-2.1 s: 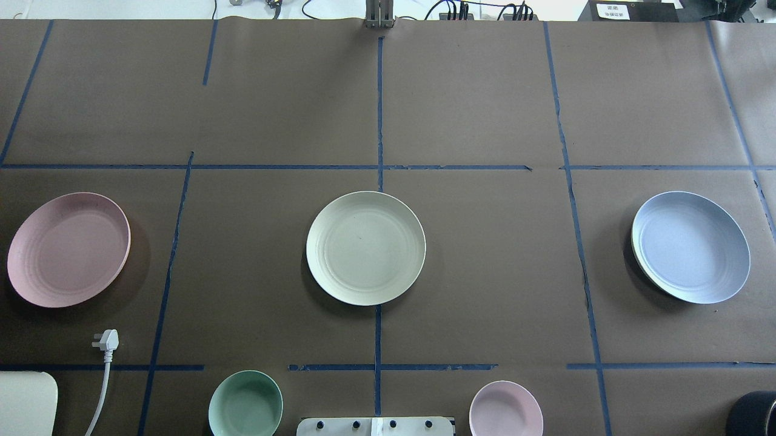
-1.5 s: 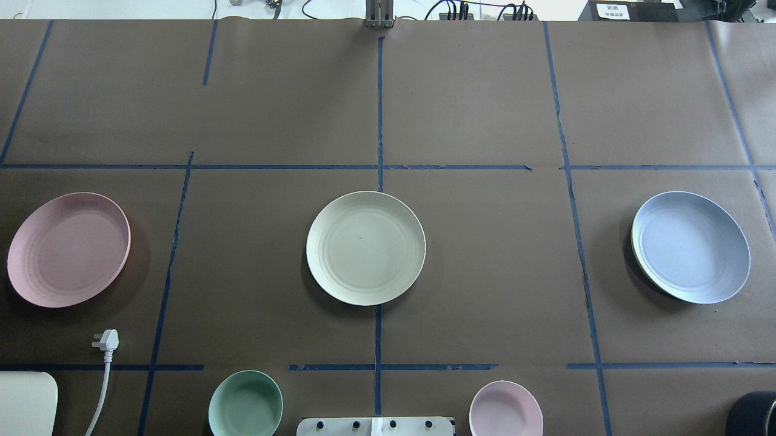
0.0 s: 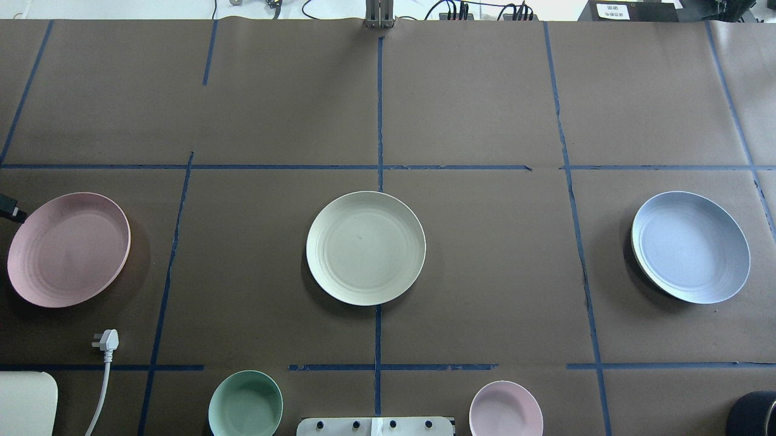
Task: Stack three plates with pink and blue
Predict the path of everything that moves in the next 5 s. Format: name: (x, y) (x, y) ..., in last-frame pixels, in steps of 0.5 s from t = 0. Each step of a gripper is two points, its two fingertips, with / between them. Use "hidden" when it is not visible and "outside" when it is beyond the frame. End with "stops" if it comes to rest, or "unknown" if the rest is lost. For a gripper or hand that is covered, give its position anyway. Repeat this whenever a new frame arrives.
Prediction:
pink plate: (69, 249) (69, 249) (76, 244) (118, 229) (235, 232) (352, 235) (366, 250) stops
light blue plate: (691, 247) (691, 247) (691, 247) (691, 247) (691, 247) (691, 247) (691, 247) (691, 247) (691, 247) (688, 246) (619, 223)
robot's left gripper: outside/(23, 219) outside/(35, 227) (25, 231)/(33, 232) (83, 206)/(85, 206) (243, 207)/(245, 207) (308, 240)/(311, 240) (271, 214)/(298, 212) (236, 191)/(274, 186) (235, 190)/(272, 185) (236, 189)/(273, 184) (235, 182)/(272, 174)
robot's right gripper: outside outside outside outside outside outside outside (749, 241)/outside (720, 240)/(752, 242) (721, 241)/(726, 241) (637, 211)/(638, 211)

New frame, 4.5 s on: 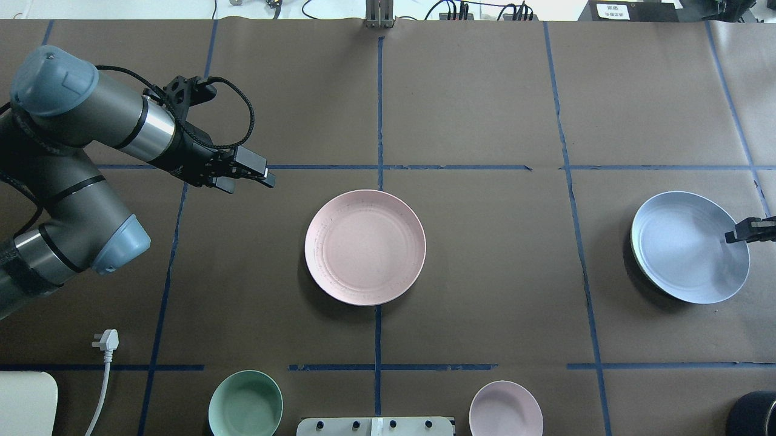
light blue plate: (691, 247) (627, 225) (483, 209) (369, 229) (368, 236) (366, 244) stops
robot's left gripper: (235, 189)/(273, 184) (235, 183)/(272, 175) (232, 173)/(270, 164) (231, 171)/(269, 162) (229, 170)/(267, 160) (179, 155)/(217, 145) (37, 107)/(79, 112) outside outside outside outside
robot's right gripper: (722, 241)/(728, 242) (645, 213)/(647, 213) (490, 212)/(492, 212) (425, 234)/(427, 235) (417, 237)/(429, 239) (518, 187)/(553, 198) (696, 134)/(739, 136) outside outside outside outside

